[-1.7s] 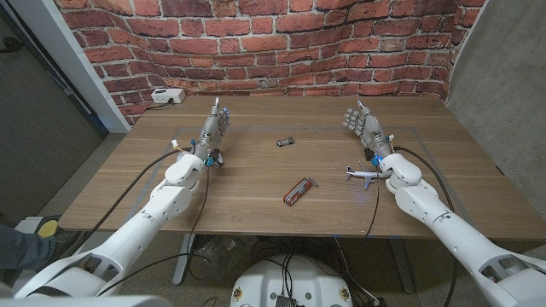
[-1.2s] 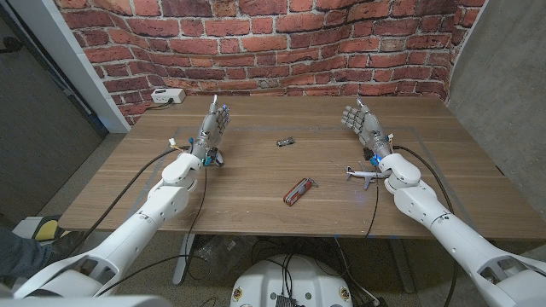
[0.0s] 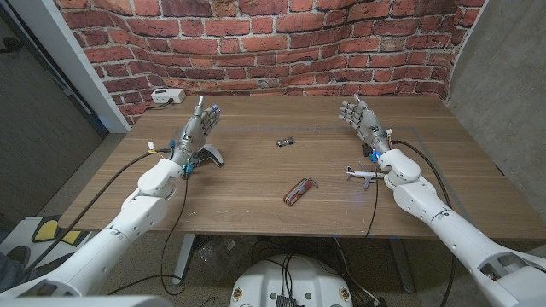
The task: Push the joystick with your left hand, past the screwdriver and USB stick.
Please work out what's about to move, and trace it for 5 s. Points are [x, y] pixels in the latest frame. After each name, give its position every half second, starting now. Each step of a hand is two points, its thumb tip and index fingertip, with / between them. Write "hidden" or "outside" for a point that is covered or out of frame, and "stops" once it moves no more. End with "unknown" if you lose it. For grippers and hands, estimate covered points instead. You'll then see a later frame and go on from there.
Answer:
left robot hand: [202, 96]/[216, 107] [192, 100]/[205, 108] [183, 104]/[194, 111] [179, 110]/[181, 115] [178, 115]/[174, 118] [184, 117]/[175, 118] [189, 120]/[177, 119] [197, 127]/[180, 124] [203, 131]/[182, 127] [206, 133]/[185, 129] [207, 136]/[187, 132]
right robot hand: [355, 95]/[342, 103] [353, 95]/[341, 103] [351, 95]/[339, 104] [348, 96]/[337, 104] [346, 96]/[335, 105] [344, 96]/[333, 105] stops

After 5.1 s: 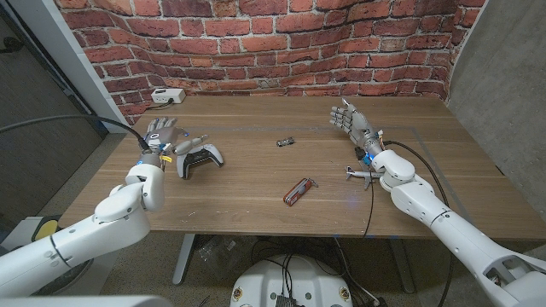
left robot hand: [207, 136]/[187, 132] [210, 140]/[188, 136] [213, 142]/[192, 138] [216, 144]/[195, 141] [219, 146]/[199, 144] [222, 148]/[203, 146] stops

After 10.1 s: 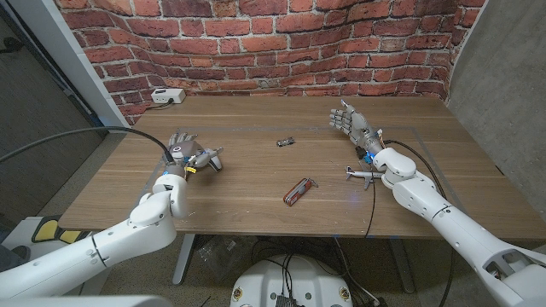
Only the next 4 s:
left robot hand: [223, 148]/[200, 152] [221, 147]/[198, 150] [219, 145]/[197, 148] [219, 142]/[202, 137] [222, 131]/[205, 125] [221, 120]/[210, 119] [219, 105]/[214, 107] [220, 101]/[222, 106] [222, 97]/[229, 104]

